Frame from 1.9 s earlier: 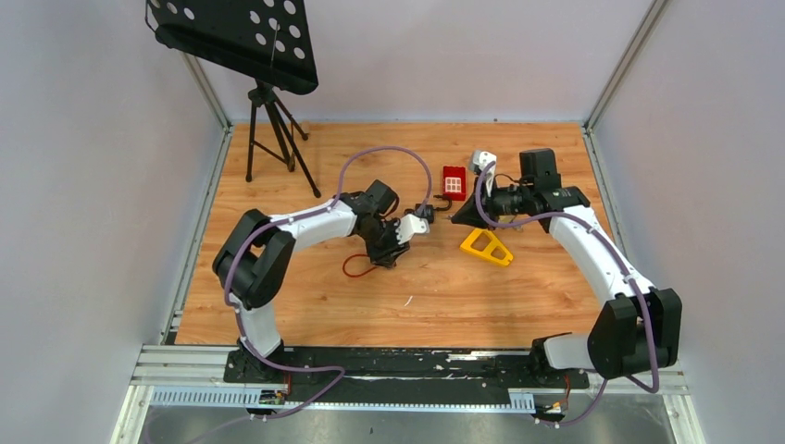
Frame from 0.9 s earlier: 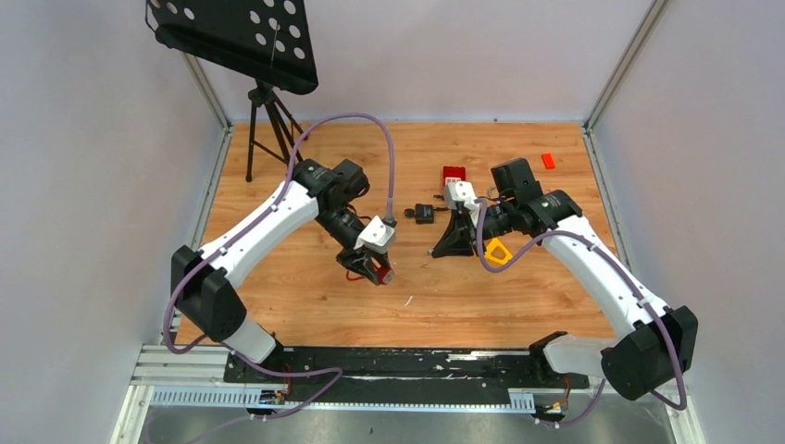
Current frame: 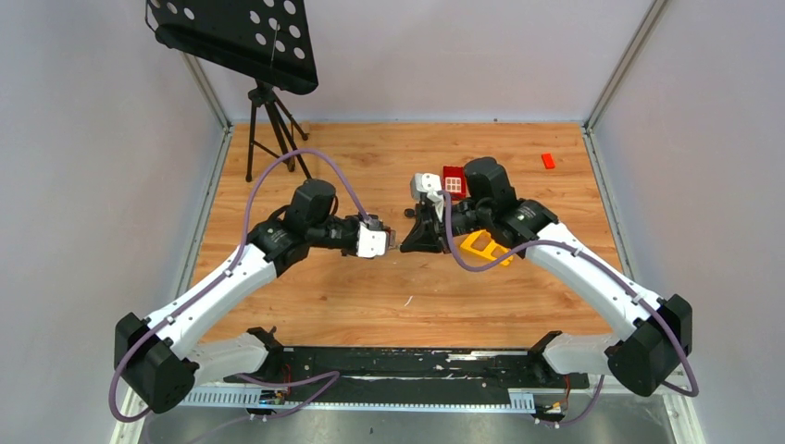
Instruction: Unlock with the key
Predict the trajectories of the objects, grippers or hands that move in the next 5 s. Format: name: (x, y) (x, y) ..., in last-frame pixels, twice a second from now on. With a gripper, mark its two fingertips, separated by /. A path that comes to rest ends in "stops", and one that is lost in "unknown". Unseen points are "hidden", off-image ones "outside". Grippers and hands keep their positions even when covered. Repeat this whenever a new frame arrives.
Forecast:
red cable lock: (373, 244) (373, 236) (373, 228) (373, 221) (372, 221) (372, 221) (371, 222) (370, 226) stops
small silver key: (399, 248) (398, 238) (398, 228) (397, 220) (397, 220) (396, 220) (395, 222) (394, 226) (392, 228) hidden hidden
robot's left gripper: (389, 232)/(388, 246) (383, 219)/(386, 232) (385, 215)/(388, 228) (385, 215)/(388, 229) (384, 215)/(387, 228) (383, 213)/(386, 226) (383, 218)/(386, 230) (381, 223)/(383, 235) stops
robot's right gripper: (401, 247)/(401, 246) (402, 229)/(402, 228) (402, 220)/(403, 219) (400, 219)/(400, 218) (399, 219)/(399, 218) (399, 219)/(399, 219) (398, 223)/(398, 222) (395, 227)/(396, 227) (392, 228)/(392, 228) stops

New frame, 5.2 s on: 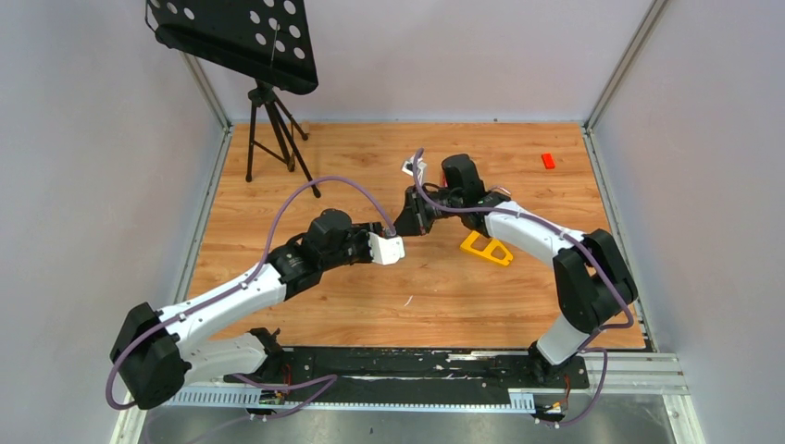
red cable lock: (373, 232) (373, 233) hidden hidden (392, 262) (390, 264) (390, 264) (387, 260) (391, 251) (393, 242) (390, 235)
small silver key: hidden hidden (397, 232) (406, 242) (411, 256) hidden hidden hidden (408, 239) (410, 232) (410, 222)
robot's left gripper: (379, 229)/(382, 241) (375, 235)/(378, 247) (388, 229)/(389, 241) (399, 238)/(399, 251) (408, 255)/(406, 267) (407, 259)/(404, 271) (407, 259)/(404, 271) (403, 252)/(403, 264) (399, 239)/(402, 250) (400, 229)/(403, 241) (395, 222)/(398, 234)
robot's right gripper: (386, 234)/(387, 234) (382, 240)/(382, 240) (411, 227)/(417, 211) (421, 250)/(422, 227) (417, 269)/(413, 248) (414, 264)/(412, 255) (413, 263)/(413, 260) (411, 255)/(411, 253) (408, 242)/(408, 241) (410, 235)/(410, 232) (406, 236)/(410, 222)

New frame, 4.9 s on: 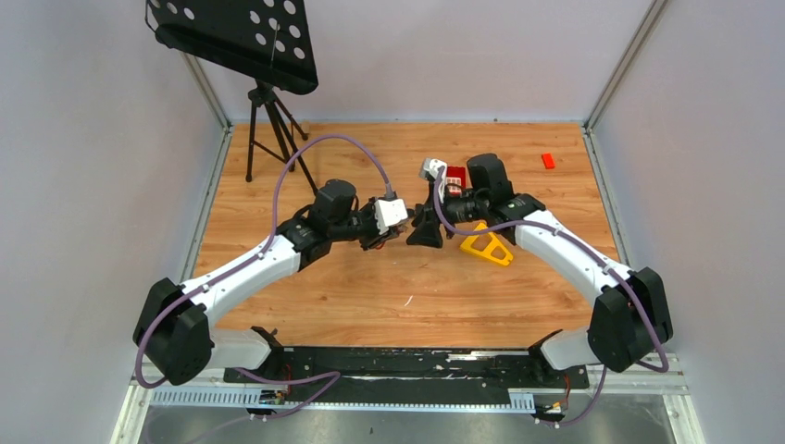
red cable lock: (390, 235) (389, 234) hidden hidden hidden (406, 227) (414, 216) (417, 220) (418, 222) (418, 224) (410, 228)
small silver key: (410, 222) hidden hidden hidden hidden hidden hidden hidden hidden (439, 229) (428, 228)
robot's left gripper: (395, 222)/(398, 234) (395, 222)/(399, 234) (397, 224)/(400, 236) (395, 223)/(399, 235) (391, 225)/(395, 236) (383, 207)/(393, 241) (398, 210)/(402, 238) (407, 221)/(408, 240) (413, 221)/(414, 227) (415, 233)/(415, 233) (408, 238)/(408, 238)
robot's right gripper: (407, 240)/(411, 224) (399, 228)/(405, 220) (394, 226)/(400, 219) (392, 229)/(396, 224) (389, 232)/(390, 231) (416, 223)/(418, 220) (422, 212)/(424, 212) (420, 212)/(421, 211) (420, 214)/(421, 213) (423, 216)/(427, 213) (434, 223)/(435, 202)

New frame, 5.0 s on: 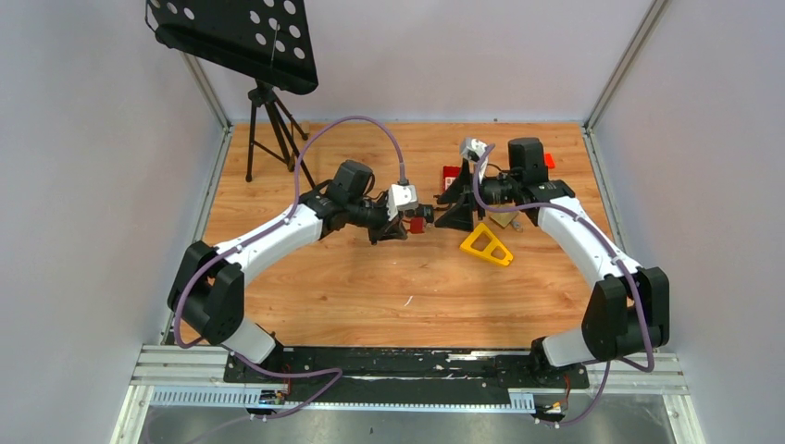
red cable lock: (410, 228) (409, 232) (408, 234) (408, 234) (411, 230) (412, 226) (403, 230) (400, 233) (394, 238) stops
small silver key: (428, 228) hidden hidden hidden hidden hidden hidden hidden (445, 251) stops
robot's left gripper: (407, 237)/(407, 237) (410, 244)/(410, 244) (411, 243)/(411, 243) (412, 243)/(412, 243) (405, 243)/(405, 243) (378, 256)/(377, 259) (340, 262)/(337, 283) (327, 237)/(330, 269) (327, 213)/(340, 244) (276, 198)/(307, 216) (267, 184)/(302, 195)
robot's right gripper: (434, 222)/(436, 202) (419, 240)/(419, 214) (417, 241)/(419, 218) (415, 240)/(416, 229) (418, 239)/(418, 228) (425, 230)/(427, 220) (426, 237)/(430, 229) (427, 242)/(433, 236) (423, 254)/(438, 236) (464, 207)/(494, 182) (491, 206)/(530, 187)

